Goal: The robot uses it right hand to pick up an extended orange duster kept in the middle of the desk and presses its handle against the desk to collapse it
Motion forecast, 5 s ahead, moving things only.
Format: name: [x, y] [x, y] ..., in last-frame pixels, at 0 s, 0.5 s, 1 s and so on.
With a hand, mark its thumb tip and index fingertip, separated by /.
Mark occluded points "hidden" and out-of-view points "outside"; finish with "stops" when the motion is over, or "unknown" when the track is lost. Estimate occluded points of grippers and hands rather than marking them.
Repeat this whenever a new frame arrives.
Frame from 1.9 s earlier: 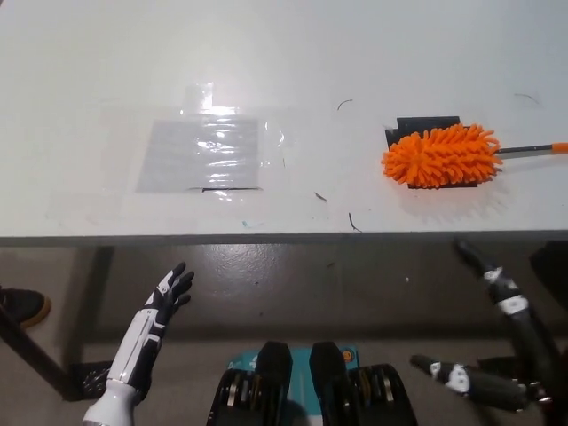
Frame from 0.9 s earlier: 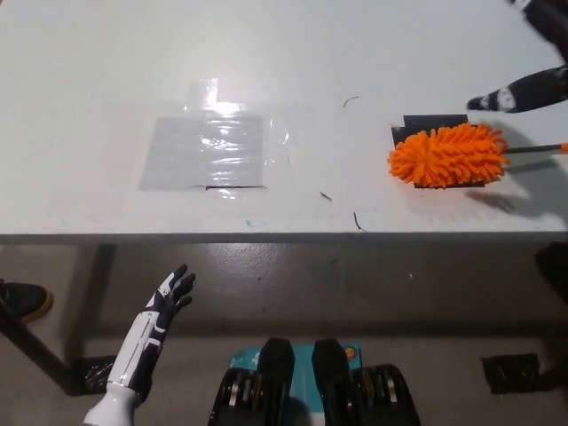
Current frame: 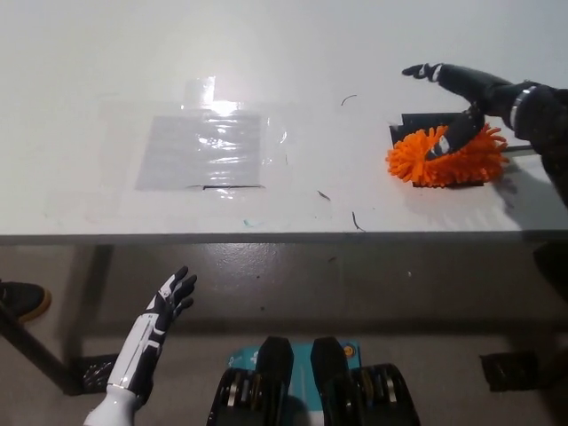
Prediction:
orange duster: [475, 155] [475, 155] [475, 155] [475, 155] [467, 170] [473, 132] [506, 20] hidden [453, 7] [453, 12] [455, 17]
right robot hand: [427, 157]/[403, 72] [427, 182]/[398, 108] [445, 185]/[422, 114] [442, 179]/[412, 108] [427, 159]/[407, 107] [438, 111]/[422, 72] [470, 0]/[466, 0] outside outside outside outside

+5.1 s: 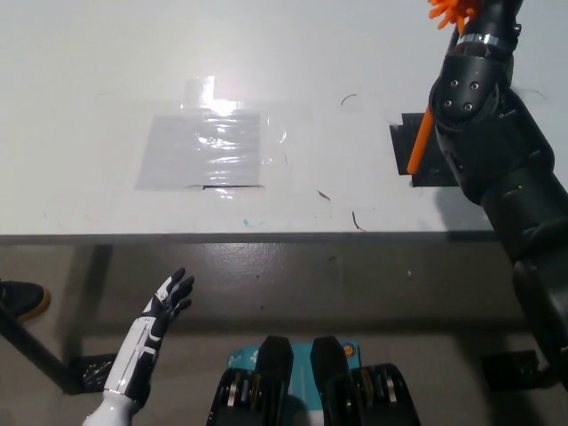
orange duster: [455, 18] [454, 27] [443, 67] [437, 92] [420, 92] hidden [431, 39] [440, 124] [442, 132] stops
left robot hand: [191, 302]/[184, 269] [192, 295]/[185, 263] [192, 288]/[185, 256] [189, 293]/[182, 261] [187, 296]/[180, 264] [186, 295]/[178, 262] [186, 293]/[178, 261] [186, 292]/[178, 260] [186, 292]/[179, 260] [187, 294]/[179, 261] [189, 286]/[181, 254]
right robot hand: outside [446, 0]/[479, 0] [432, 7]/[470, 0] [422, 62]/[474, 37] [399, 69]/[446, 37] [458, 0]/[493, 0] [400, 37]/[395, 0] [411, 123]/[384, 53] [389, 112]/[374, 26] [381, 28]/[395, 0] [386, 178]/[405, 72]

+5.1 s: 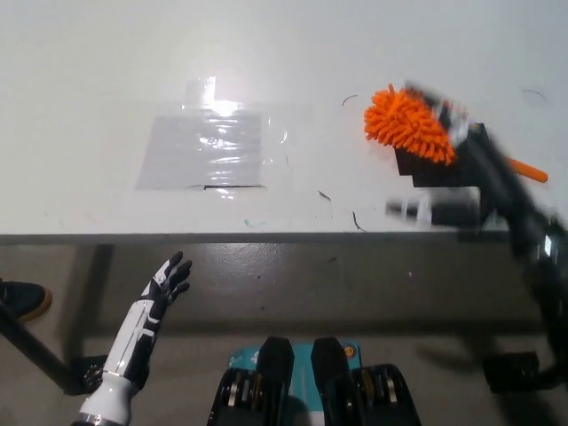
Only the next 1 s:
left robot hand: [189, 285]/[181, 253] [193, 260]/[186, 227] [194, 260]/[187, 227]
right robot hand: [387, 208]/[407, 86] [380, 339]/[426, 220] [382, 304]/[429, 205]

